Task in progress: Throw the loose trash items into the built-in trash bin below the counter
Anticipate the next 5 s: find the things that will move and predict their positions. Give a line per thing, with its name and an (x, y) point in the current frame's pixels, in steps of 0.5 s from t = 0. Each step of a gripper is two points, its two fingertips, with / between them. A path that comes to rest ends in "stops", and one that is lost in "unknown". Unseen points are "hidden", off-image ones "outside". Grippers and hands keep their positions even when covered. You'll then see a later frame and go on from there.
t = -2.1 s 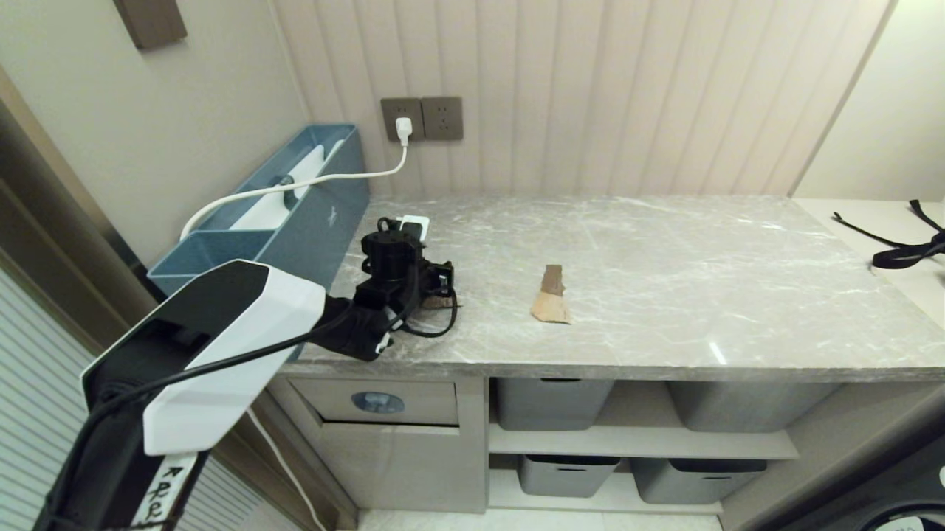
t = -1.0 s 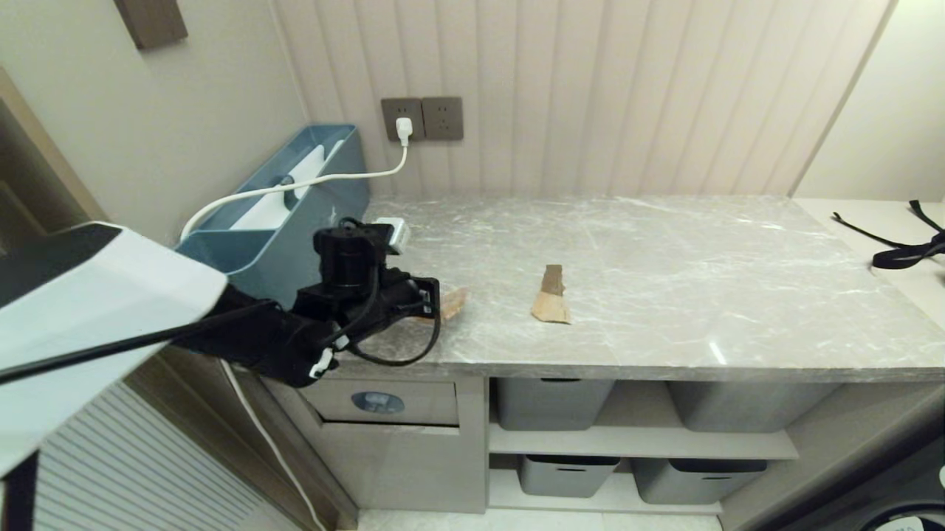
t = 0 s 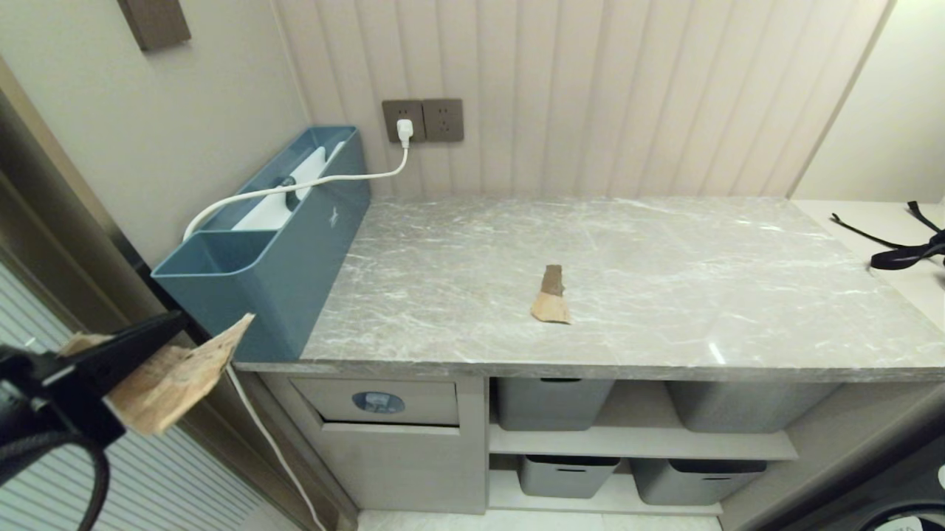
torn cardboard scrap: (165, 378) (102, 452) hidden hidden hidden hidden hidden hidden hidden hidden (122, 472)
bent cardboard strip: (551, 296) (551, 296) (551, 296) (551, 296) (553, 278) (559, 243) (567, 195) (576, 135) (586, 72) (589, 44) (589, 44)
trash bin flap with blue label: (380, 401) (380, 401) (380, 401) (380, 401) (374, 391) (365, 369) (354, 341) (341, 308) (326, 274) (320, 260) (320, 258)
robot's left gripper: (179, 309)/(182, 309) (100, 377)/(103, 377) (131, 483)/(134, 484) outside outside outside outside outside outside outside (167, 355)/(169, 355)

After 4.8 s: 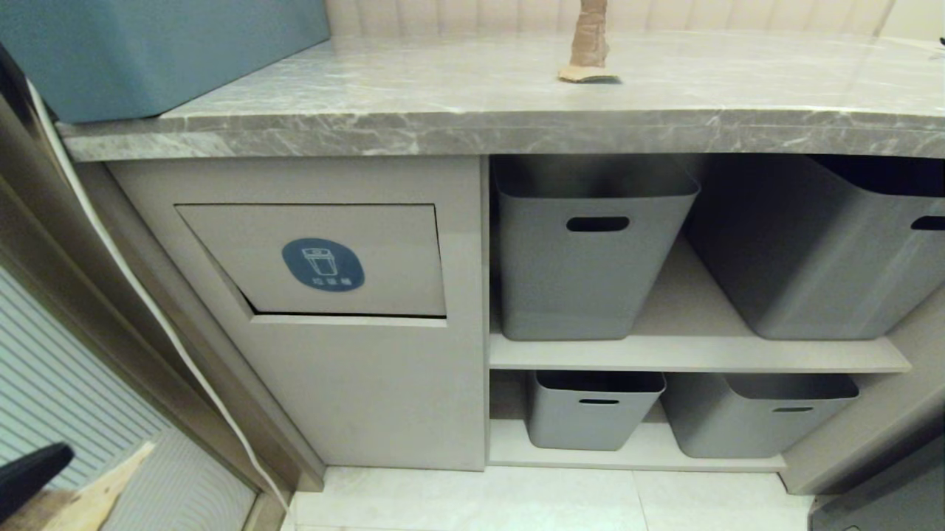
torn cardboard scrap: (81, 504) (183, 424) (284, 343) (344, 293) (349, 284) (351, 279) hidden hidden hidden hidden hidden
trash bin flap with blue label: (320, 260) (319, 254) (317, 249) (314, 240) (313, 233) (312, 232) (314, 240) (315, 247) (317, 253) stops
robot's left gripper: (71, 435)/(73, 435) (257, 311)/(259, 311) (311, 285)/(312, 285) (333, 266)/(335, 266) (338, 255)/(340, 255) (333, 252)/(335, 252) (321, 251)/(344, 249) (312, 268)/(354, 264) (282, 297)/(330, 295) (205, 313)/(207, 314) (81, 523)/(84, 523)

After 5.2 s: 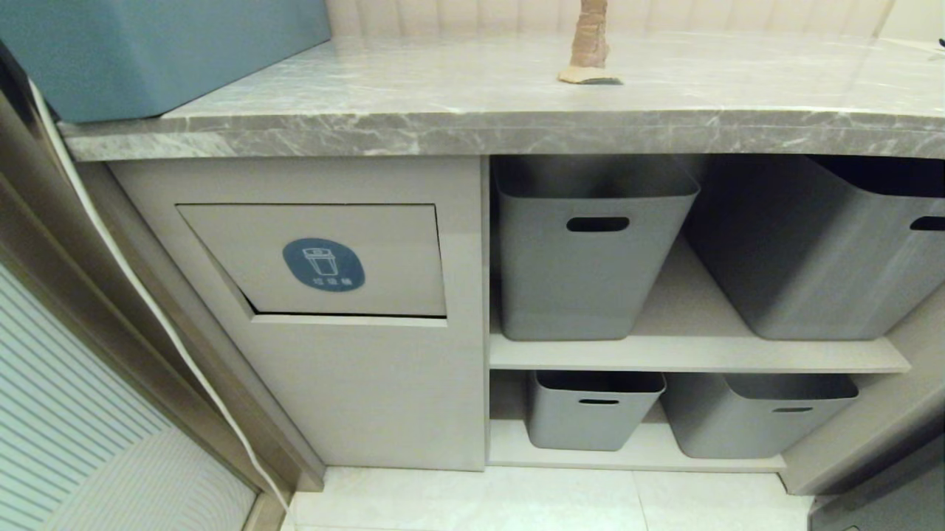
bent cardboard strip: (589, 44) (588, 49) (583, 95) (570, 170) (562, 224) (555, 266) (554, 281) stops
trash bin flap with blue label: (320, 260) (322, 261) (331, 287) (349, 326) (360, 357) (370, 383) (374, 391) stops
robot's right gripper: outside outside outside outside outside outside outside outside outside (724, 259)/(726, 258) (624, 234)/(634, 227)

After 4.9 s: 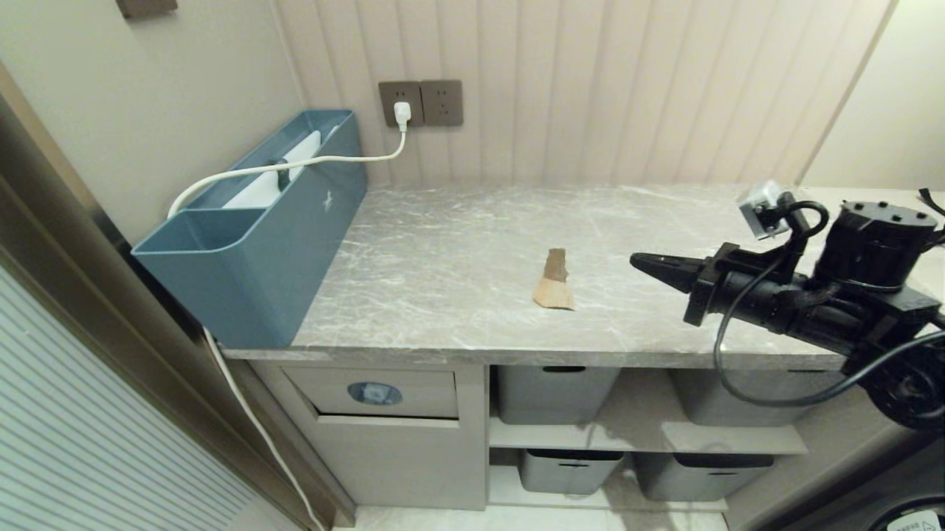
bent cardboard strip: (554, 283) (554, 283) (554, 283) (554, 283) (550, 283) (547, 283) (543, 283) (547, 272) (552, 266) (574, 292) (574, 291)
robot's right gripper: (640, 240)/(642, 238) (600, 220)/(628, 201) (559, 229)/(595, 202) (539, 241)/(578, 212) (536, 244)/(577, 216) (539, 247)/(570, 227) (549, 236)/(550, 235) (560, 227)/(561, 226) (563, 208)/(565, 208) (582, 227)/(584, 227) (584, 225)/(586, 224)

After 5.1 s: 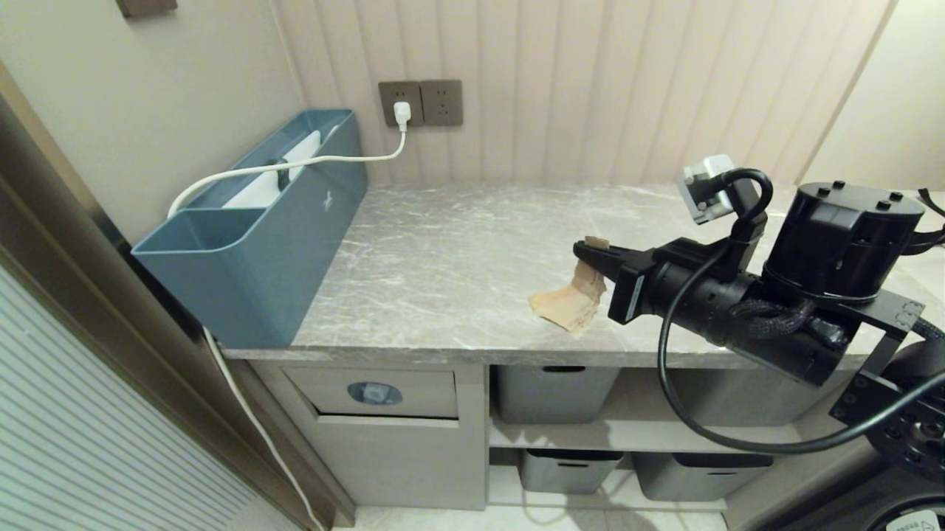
bent cardboard strip: (574, 291) (558, 255) (528, 219) (486, 234) (475, 247) (472, 249) (473, 252) (476, 257) (473, 259) (445, 235) (394, 212)
robot's left gripper: outside outside (226, 385)/(224, 408) (398, 312)/(435, 290) (452, 283)/(493, 246) (455, 283)/(497, 246) (460, 269)/(492, 242) (484, 260)/(485, 259) (484, 258)/(485, 257) (440, 238)/(441, 237) (391, 212)/(392, 211)
robot's right gripper: (584, 224)/(585, 224) (570, 190)/(572, 189) (547, 150)/(549, 150) (497, 166)/(499, 165) (482, 177)/(484, 176) (480, 177)/(482, 177) (480, 179)/(482, 179) (480, 181)/(482, 180) (466, 183)/(497, 175) (519, 160)/(575, 152) (761, 135)/(764, 135)

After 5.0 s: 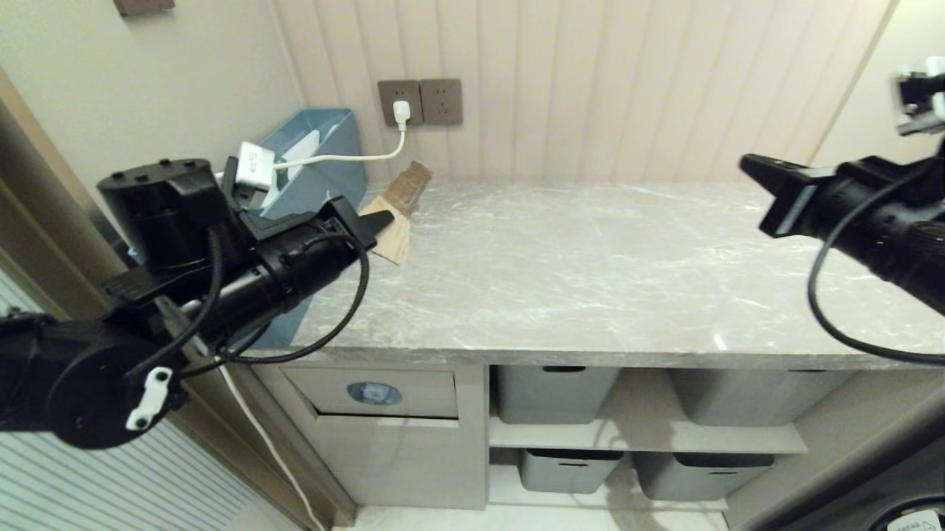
bent cardboard strip: (394, 212) (285, 246) (140, 350) (133, 383) (156, 432) (188, 431) (224, 388) (264, 363) (309, 319) (331, 295) (340, 287)
trash bin flap with blue label: (375, 392) (375, 392) (375, 392) (375, 392) (369, 378) (358, 352) (346, 319) (329, 281) (323, 268) (321, 264) (318, 252)
robot's left gripper: (391, 212)/(392, 211) (283, 240)/(285, 239) (139, 338)/(141, 337) (130, 364)/(132, 364) (151, 409)/(153, 410) (185, 407)/(187, 408) (222, 364)/(224, 365) (263, 351)/(264, 352) (305, 311)/(306, 312) (329, 280)/(331, 281) (342, 270)/(343, 271)
robot's right gripper: (761, 135)/(764, 135) outside outside outside stops

